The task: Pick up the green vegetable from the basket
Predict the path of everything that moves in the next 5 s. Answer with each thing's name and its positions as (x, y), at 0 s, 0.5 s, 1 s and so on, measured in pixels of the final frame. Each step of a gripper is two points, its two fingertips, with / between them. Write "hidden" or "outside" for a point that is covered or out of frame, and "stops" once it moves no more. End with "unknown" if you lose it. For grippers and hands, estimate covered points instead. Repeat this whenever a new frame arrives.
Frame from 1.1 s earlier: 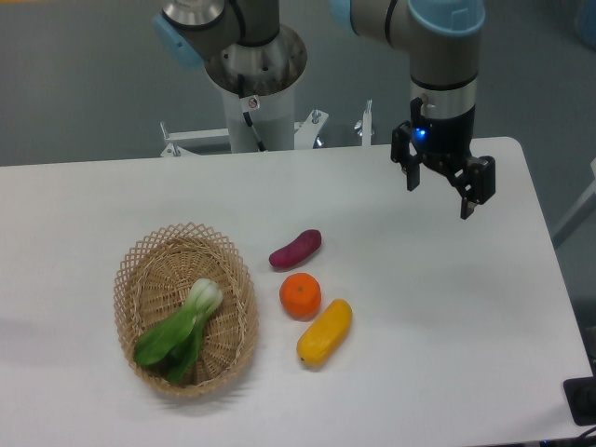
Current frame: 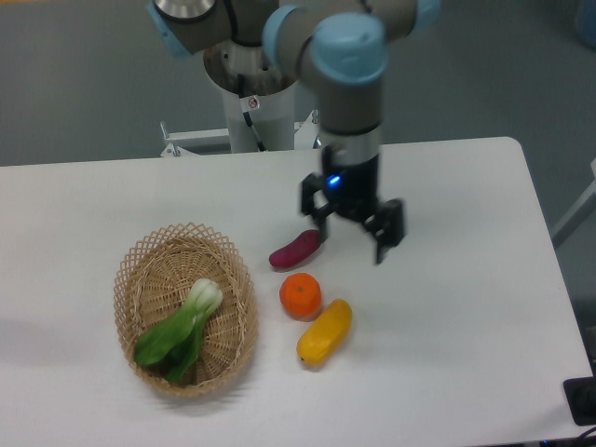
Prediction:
green bok choy: (179, 332) (179, 332) (179, 332) (179, 332) (179, 332) (178, 331) (176, 330) (175, 329) (198, 323) (264, 304) (366, 262)
gripper: (379, 259)/(326, 241) (277, 300)/(225, 282) (231, 308)/(186, 287) (224, 306)/(183, 282) (223, 300)/(183, 277) (224, 301)/(184, 278) (217, 301)/(192, 286) (214, 301)/(195, 290) (237, 296)/(218, 285) (302, 279)/(280, 268) (411, 233)/(389, 222)

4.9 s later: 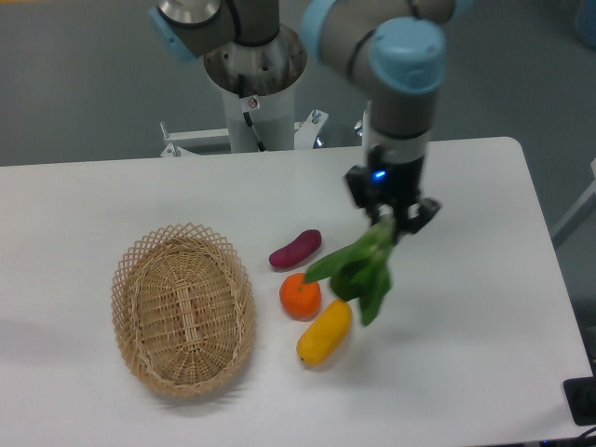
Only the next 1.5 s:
green bok choy: (358, 267) (416, 233) (431, 222) (429, 223)
gripper: (400, 238)/(378, 226) (471, 202)/(450, 191) stops

